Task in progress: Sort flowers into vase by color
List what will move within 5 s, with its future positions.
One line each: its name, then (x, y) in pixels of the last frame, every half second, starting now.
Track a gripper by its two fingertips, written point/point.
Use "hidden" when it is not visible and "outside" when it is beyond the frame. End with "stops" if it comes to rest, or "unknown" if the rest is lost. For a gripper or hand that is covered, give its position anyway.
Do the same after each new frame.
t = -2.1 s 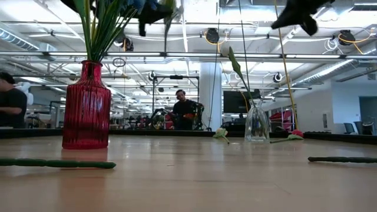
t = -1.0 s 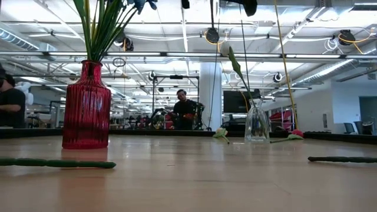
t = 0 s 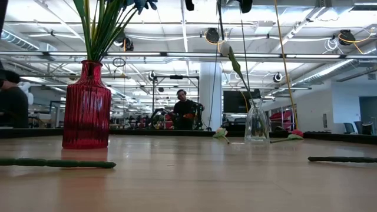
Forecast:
white flower bunch: (220, 9) (221, 10) (236, 11) (254, 14) (258, 31) (255, 52) (250, 67) (245, 67) stops
robot's left gripper: outside outside outside (187, 19)/(189, 13) (167, 36)/(168, 31) (166, 35)/(168, 30) (166, 35)/(168, 29) (164, 40)/(166, 34) (137, 52)/(140, 47) (109, 72)/(114, 69) (81, 84)/(85, 82)
robot's right gripper: outside outside outside (252, 18)/(252, 18) (253, 46)/(253, 46) (250, 69)/(250, 69) (248, 76)/(251, 78) (267, 70)/(271, 73) (299, 54)/(300, 62) (295, 59)/(295, 59) (255, 29)/(255, 29)

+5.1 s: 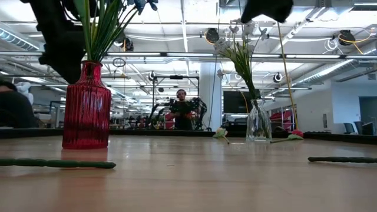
blue flower bunch: (41, 163) (41, 163) (41, 163) (41, 163) (69, 152) (130, 126) (165, 117) (209, 109) (236, 129) (239, 137) (228, 111)
robot's left gripper: (75, 86)/(79, 84) (66, 88)/(69, 86) (67, 88)/(69, 86) (68, 87)/(71, 86) (70, 87)/(73, 86) (71, 87)/(74, 86) (69, 86)/(72, 85) (66, 79)/(69, 77) (67, 78)/(70, 76) (67, 78)/(71, 76) (70, 77)/(74, 75)
robot's right gripper: (241, 21)/(241, 21) (98, 6)/(99, 7) outside outside (14, 173)/(17, 172) (271, 89)/(271, 89) (264, 105)/(264, 105) (280, 105)/(280, 105) (263, 97)/(270, 102) (262, 120)/(270, 126) (264, 154)/(266, 153)

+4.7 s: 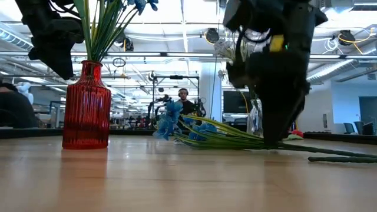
blue flower bunch: (239, 137) (221, 94) (200, 57) (167, 41) (135, 26) (108, 15) (107, 24) (109, 30) (113, 31) (120, 33) (121, 33)
red ribbed glass vase: (87, 109) (87, 109) (87, 109) (87, 109) (88, 109) (88, 109) (92, 110) (95, 110) (96, 110) stops
robot's right gripper: (267, 146)/(272, 148) (259, 146)/(259, 146) (234, 70)/(234, 71) outside outside outside (101, 15)/(101, 15) (99, 24)/(104, 28) (111, 22)/(124, 32) (156, 6)/(167, 23) (223, 49)/(236, 57)

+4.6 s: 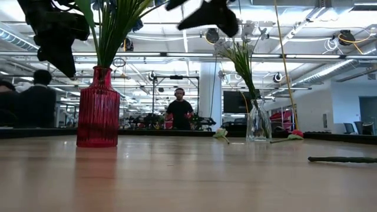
white flower bunch: (350, 160) (350, 160) (350, 160) (350, 160) (350, 160) (350, 160) (360, 170) (366, 173) (334, 129) (327, 135) (320, 140)
robot's left gripper: (72, 76)/(73, 72) (75, 76)/(77, 73) (81, 74)/(83, 72) (84, 73)/(86, 71) (85, 73)/(86, 71) (84, 73)/(86, 71) (85, 72)/(87, 70) (93, 68)/(95, 65) stops
robot's right gripper: (168, 10)/(178, 27) (230, 52)/(244, 59) (304, 36)/(323, 39) outside outside outside outside outside (320, 146)/(318, 146) (315, 140)/(301, 135) (316, 86)/(299, 84)

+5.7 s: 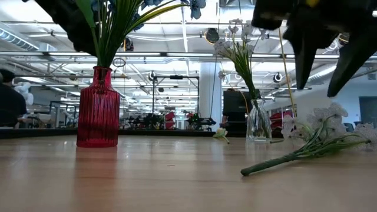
white flower bunch: (318, 141) (312, 141) (306, 140) (300, 138) (287, 109) (293, 29) (287, 26) (277, 31) (270, 34) (265, 38) (260, 47)
robot's left gripper: (109, 60)/(110, 58) (109, 60)/(109, 58) (105, 63)/(105, 61) (103, 64)/(103, 62) (105, 64)/(105, 62) (123, 60)/(125, 58) (130, 68)/(133, 66) stops
robot's right gripper: (300, 92)/(326, 98) (309, 148)/(338, 151) (273, 139)/(299, 145) (306, 158)/(319, 158) (292, 107)/(292, 107) (302, 36)/(302, 36) (282, 34)/(282, 34) (272, 33)/(272, 33) (260, 52)/(260, 52) (260, 49)/(260, 49) (254, 56)/(254, 56)

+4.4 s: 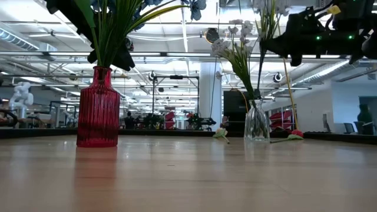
white flower bunch: (266, 37) (261, 45) (255, 54) (253, 59) (252, 61) (252, 62) (253, 61) (254, 61) stops
red rose: (292, 137) (292, 137) (292, 137) (292, 137) (292, 137) (292, 137) (292, 137) (295, 130) (299, 122) (303, 115) (301, 57)
robot's left gripper: (129, 69)/(133, 66) (129, 69)/(133, 66) (129, 69)/(133, 66) (129, 69)/(133, 66) (129, 69)/(133, 66) (128, 70)/(132, 67) (125, 73)/(129, 70) (124, 73)/(128, 70) (123, 74)/(127, 71) (123, 74)/(127, 72) (124, 57)/(127, 55)
robot's right gripper: (260, 45)/(260, 45) (254, 60)/(254, 60) (250, 65)/(250, 65) (247, 77)/(247, 78) (249, 80)/(251, 83) (278, 69)/(283, 72) (293, 100)/(303, 102) (291, 129)/(299, 130) (297, 138)/(299, 138) (298, 115)/(298, 115) (304, 52)/(304, 52)

